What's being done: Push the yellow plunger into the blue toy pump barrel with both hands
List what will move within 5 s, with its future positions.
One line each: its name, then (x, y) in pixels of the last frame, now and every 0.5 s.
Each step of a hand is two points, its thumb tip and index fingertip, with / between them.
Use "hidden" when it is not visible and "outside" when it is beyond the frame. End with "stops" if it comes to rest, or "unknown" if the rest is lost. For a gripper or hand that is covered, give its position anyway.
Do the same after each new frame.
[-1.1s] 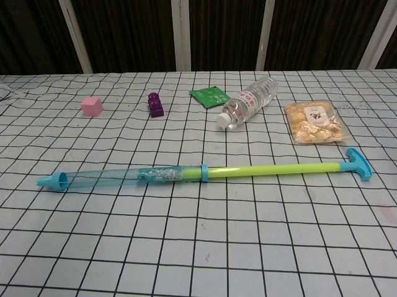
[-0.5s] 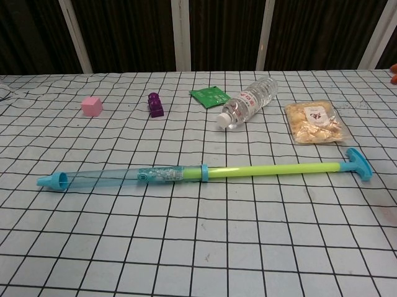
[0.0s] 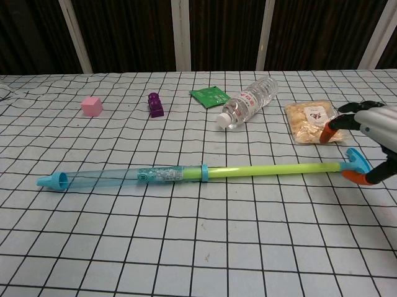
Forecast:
blue toy pump with yellow plunger: (203, 173) (203, 173) (203, 173) (203, 173) (205, 171) (213, 168) (222, 165) (223, 166) (225, 167) stops
left robot hand: outside outside outside outside outside outside outside (16, 155)/(22, 122) (72, 170)/(72, 147) (88, 180)/(85, 159) (92, 182)/(85, 164)
right robot hand: (343, 173)/(323, 142) (335, 171)/(323, 150) (331, 175)/(323, 158) (332, 177)/(326, 162) (332, 174)/(328, 162) (337, 170)/(336, 159) (345, 169)/(344, 158) (346, 171)/(344, 160) (347, 173)/(346, 161) (350, 173)/(349, 161) (351, 172)/(349, 161)

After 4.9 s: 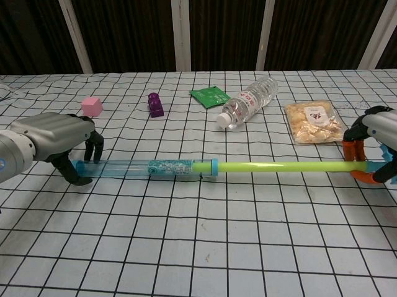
blue toy pump with yellow plunger: (228, 167) (225, 167) (220, 161) (217, 161) (208, 162) (201, 163) (197, 162) (193, 161) (190, 163) (200, 190) (200, 191)
left robot hand: (91, 181)/(86, 162) (90, 181)/(80, 165) (84, 173)/(74, 157) (87, 170)/(77, 154) (90, 169)/(79, 153) (97, 171)/(85, 155) (105, 172)/(93, 155) (109, 171)/(97, 154) (110, 172)/(98, 155) (106, 183)/(115, 142) (94, 184)/(109, 133)
right robot hand: (351, 173)/(349, 161) (350, 171)/(348, 160) (347, 168)/(345, 157) (338, 171)/(336, 158) (318, 174)/(316, 161) (295, 174)/(295, 160) (279, 172)/(279, 158) (270, 172)/(268, 158) (268, 173)/(266, 159) (277, 172)/(249, 124) (311, 174)/(275, 118)

